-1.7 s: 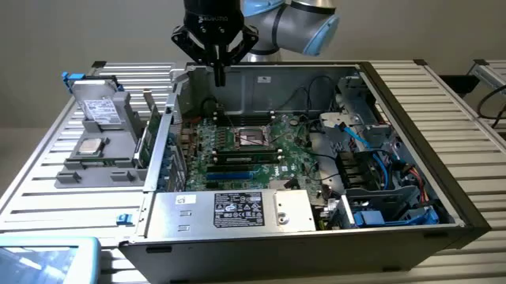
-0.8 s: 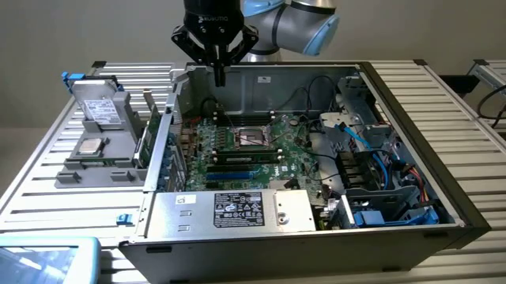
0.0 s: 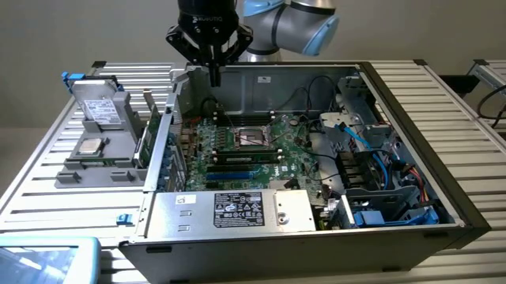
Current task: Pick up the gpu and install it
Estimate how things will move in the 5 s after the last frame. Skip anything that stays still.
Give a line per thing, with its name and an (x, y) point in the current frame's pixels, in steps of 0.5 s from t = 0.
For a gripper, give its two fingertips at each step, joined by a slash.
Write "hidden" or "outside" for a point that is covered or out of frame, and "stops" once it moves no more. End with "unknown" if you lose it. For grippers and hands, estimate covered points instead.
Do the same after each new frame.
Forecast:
gripper: (217, 82)/(216, 82) (206, 82)/(205, 82) (193, 83)/(192, 83) (182, 84)/(181, 84) (169, 85)/(168, 85) (156, 86)/(155, 86) (144, 86)/(143, 86) (135, 86)/(134, 86) (130, 85)/(129, 85) (125, 84)/(124, 84) (121, 84)/(120, 84)

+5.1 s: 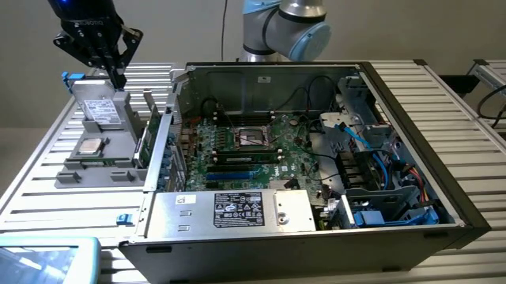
gripper: (121, 84)/(120, 84) (121, 84)/(120, 84) (121, 84)/(120, 84) (121, 84)/(120, 84) (126, 84)/(115, 84) (130, 86)/(111, 86) (130, 90)/(110, 91) (131, 94)/(112, 95) (132, 96)/(114, 97) (133, 98)/(114, 99) (132, 101)/(114, 102)

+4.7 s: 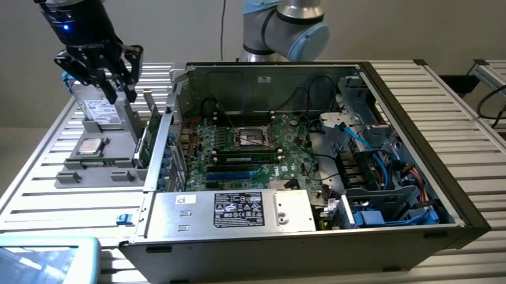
gripper: (133, 99)/(115, 100) (132, 102)/(114, 103) (134, 106)/(116, 107) (137, 110)/(120, 111) (139, 113)/(122, 114) (141, 116)/(124, 117) (142, 119)/(126, 120) (142, 123)/(125, 124) (142, 124)/(126, 125) (143, 126)/(126, 127) (144, 130)/(128, 131)

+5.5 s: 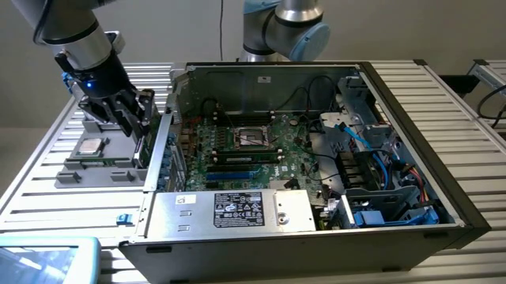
gripper: (146, 132)/(130, 133) (148, 133)/(132, 134) (149, 133)/(133, 134) (151, 135)/(135, 137) (153, 138)/(137, 139) (155, 139)/(139, 141) stops

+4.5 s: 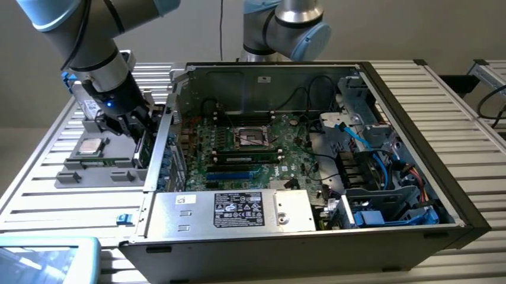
green graphics card: (146, 138) (146, 138) (147, 138) (147, 138) (147, 138) (145, 134) (143, 130) (141, 126) (138, 121) (134, 115) (130, 108)
gripper: (157, 141)/(141, 143) (157, 141)/(141, 143) (154, 142)/(144, 143) (153, 142)/(145, 143) (153, 142)/(145, 142) (153, 140)/(144, 141) (150, 135)/(141, 135) (147, 127)/(138, 128) (144, 120)/(134, 121) (140, 114)/(131, 114) (136, 107)/(127, 108)

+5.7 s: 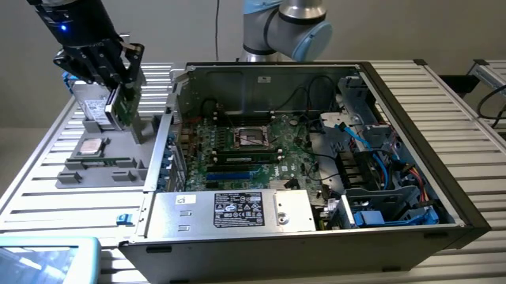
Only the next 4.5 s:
green graphics card: (123, 99) (118, 91) (115, 84) (117, 73) (121, 66) (125, 62) (129, 61) (140, 60) (155, 61) (171, 61)
gripper: (130, 96)/(120, 97) (125, 89)/(114, 90) (121, 80)/(110, 81) (125, 69)/(114, 70) (129, 61)/(117, 61) (132, 54)/(119, 54) (134, 53)/(121, 53) (148, 54)/(135, 53) (163, 53)/(150, 53) (178, 53)/(166, 53)

